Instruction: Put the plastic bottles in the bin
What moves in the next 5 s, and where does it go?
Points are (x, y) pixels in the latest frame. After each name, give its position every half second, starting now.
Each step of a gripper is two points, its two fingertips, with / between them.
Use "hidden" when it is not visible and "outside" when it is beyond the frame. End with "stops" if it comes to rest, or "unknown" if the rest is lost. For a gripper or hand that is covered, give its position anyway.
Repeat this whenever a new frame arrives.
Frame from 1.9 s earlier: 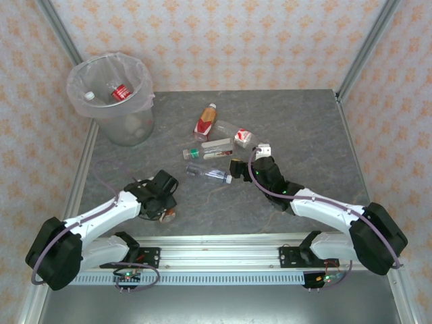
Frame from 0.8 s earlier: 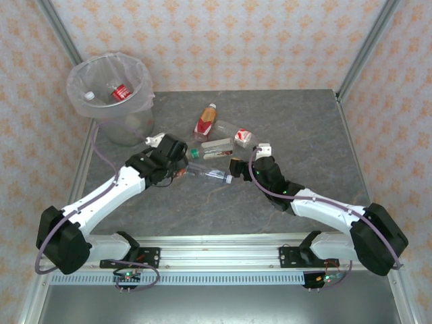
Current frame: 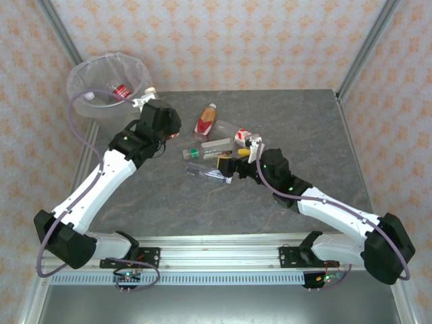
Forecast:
orange-label bottle with cream cap: (163, 113) (138, 89) (107, 66) hidden hidden hidden hidden hidden hidden hidden hidden
robot's left gripper: (158, 121)/(172, 115) (134, 97)/(149, 91) (102, 73)/(117, 64) (97, 75)/(110, 67) (102, 86)/(115, 78) (98, 88)/(120, 75) (104, 83)/(125, 67) (111, 85)/(129, 67) (131, 90)/(150, 75) (134, 109)/(152, 93) (136, 122)/(153, 106)
robot's right gripper: (219, 158)/(238, 151) (224, 152)/(242, 146) (231, 150)/(251, 145) (241, 153)/(261, 148) (242, 154)/(262, 149) (240, 154)/(260, 150) (237, 155)/(259, 153) (236, 160)/(259, 158) (229, 168)/(251, 163) (224, 177)/(242, 169) (218, 189)/(233, 174)

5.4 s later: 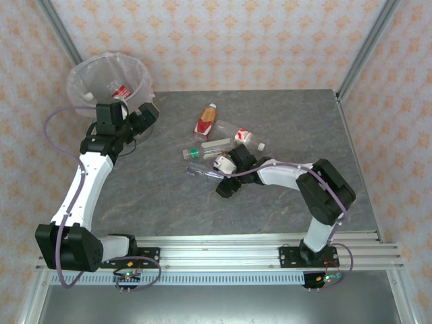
small clear bottle with blue label: (208, 173) (207, 173) (206, 172) (206, 167) (205, 148) (205, 145) (204, 143) (203, 141) (201, 139) (198, 137) (188, 130)
robot's left gripper: (137, 127)/(154, 111) (137, 127)/(154, 111) (137, 130)/(154, 114) (147, 139)/(164, 123) (171, 138)/(187, 125) (189, 137)/(205, 128) (197, 131)/(207, 126) (197, 129)/(206, 126) (195, 127)/(203, 123) (191, 125)/(200, 122) (181, 119)/(191, 116)
robot's right gripper: (219, 190)/(229, 175) (220, 187)/(226, 177) (221, 186)/(224, 180) (222, 184)/(225, 178) (212, 170)/(217, 167) (206, 166)/(211, 162) (204, 165)/(209, 161) (202, 165)/(210, 160) (202, 166)/(218, 156) (214, 158)/(235, 149) (225, 152)/(248, 148)

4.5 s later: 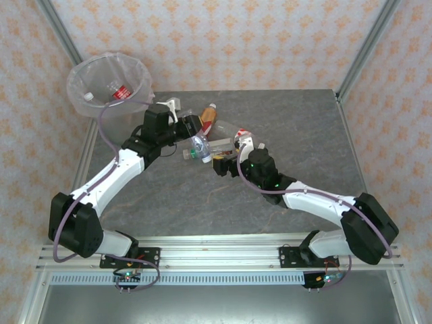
small clear bottle with blue label: (198, 136) (187, 130) (167, 104) (151, 75) (128, 55) (108, 64) (105, 82) hidden hidden hidden hidden
robot's left gripper: (191, 125)/(200, 121) (180, 118)/(190, 115) (155, 91)/(166, 87) (140, 61)/(153, 56) (112, 39)/(126, 34) (86, 50)/(100, 44) (86, 70)/(102, 64) (89, 79)/(114, 68) (98, 77)/(122, 64) (119, 77)/(141, 64) (123, 98)/(145, 84)
robot's right gripper: (215, 157)/(236, 149) (225, 152)/(248, 148) (225, 153)/(248, 149) (222, 153)/(245, 148) (222, 153)/(244, 148) (224, 151)/(247, 147) (226, 151)/(249, 147) (226, 153)/(250, 149) (230, 152)/(254, 151) (242, 150)/(265, 152) (247, 153)/(271, 153)

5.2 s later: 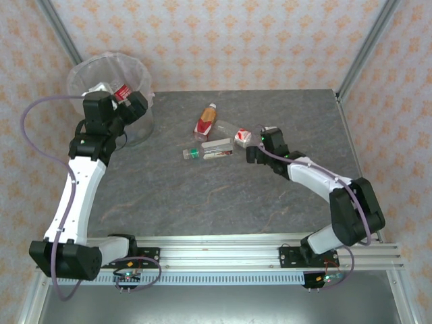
clear bottle with red and white label: (238, 135) (238, 135) (238, 135) (238, 135) (238, 137) (240, 136) (243, 126) (230, 127) (224, 130) (221, 130) (217, 130)
robot's left gripper: (118, 112)/(139, 98) (107, 125)/(131, 110) (107, 131)/(131, 117) (107, 130)/(131, 116) (107, 132)/(130, 117) (100, 135)/(124, 119) (108, 134)/(132, 120) (148, 134)/(167, 123) (190, 132)/(206, 126) (213, 134)/(229, 130) (209, 119)/(226, 115)
robot's right gripper: (252, 152)/(275, 150) (256, 154)/(275, 144) (255, 153)/(267, 142) (256, 155)/(264, 145) (257, 155)/(261, 149) (261, 158)/(264, 154) (261, 152)/(265, 149) (241, 155)/(246, 152) (232, 162)/(236, 160) (224, 160)/(228, 158) (221, 160)/(225, 158)

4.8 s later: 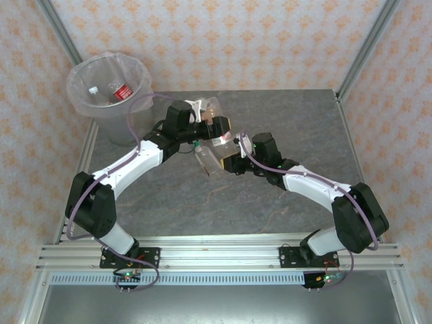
clear bottle with red and white label: (219, 130) (215, 131) (215, 131) (213, 130) (197, 118) (178, 101) (154, 79) (119, 60) (104, 56) (113, 68) (121, 80)
robot's left gripper: (212, 128)/(229, 124) (205, 117)/(222, 113) (206, 117)/(219, 114) (204, 116)/(217, 112) (185, 106)/(198, 101) (162, 85)/(177, 80) (135, 62)/(152, 57) (89, 43)/(107, 35) (75, 43)/(92, 34) (101, 73)/(121, 61) (100, 74)/(120, 58)
robot's right gripper: (222, 161)/(226, 159) (221, 163)/(225, 161) (220, 164)/(226, 161) (220, 164)/(235, 154) (238, 149)/(261, 143) (243, 146)/(267, 143) (244, 146)/(268, 144) (243, 146)/(267, 145) stops

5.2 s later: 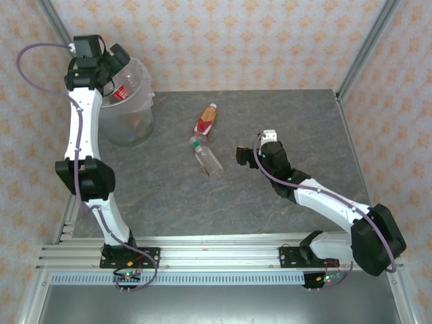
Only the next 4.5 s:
clear square bottle with green neck band: (207, 158) (207, 158) (207, 158) (207, 158) (206, 158) (205, 158) (206, 157) (204, 156) (201, 157) (197, 151)
robot's left gripper: (100, 73)/(119, 55) (117, 94)/(136, 75) (149, 121)/(170, 106) (174, 142)/(196, 131) (192, 161)/(213, 151) (193, 169)/(214, 159) (194, 162)/(214, 156) (196, 162)/(210, 159) (194, 163)/(207, 161) (193, 155)/(205, 153)
robot's right gripper: (241, 147)/(265, 146) (237, 148)/(259, 147) (237, 144)/(260, 145) (242, 142)/(264, 145) (243, 142)/(265, 145) (247, 143)/(269, 147) (247, 143)/(269, 147) (247, 142)/(269, 147) (245, 144)/(268, 149) (234, 146)/(255, 147)

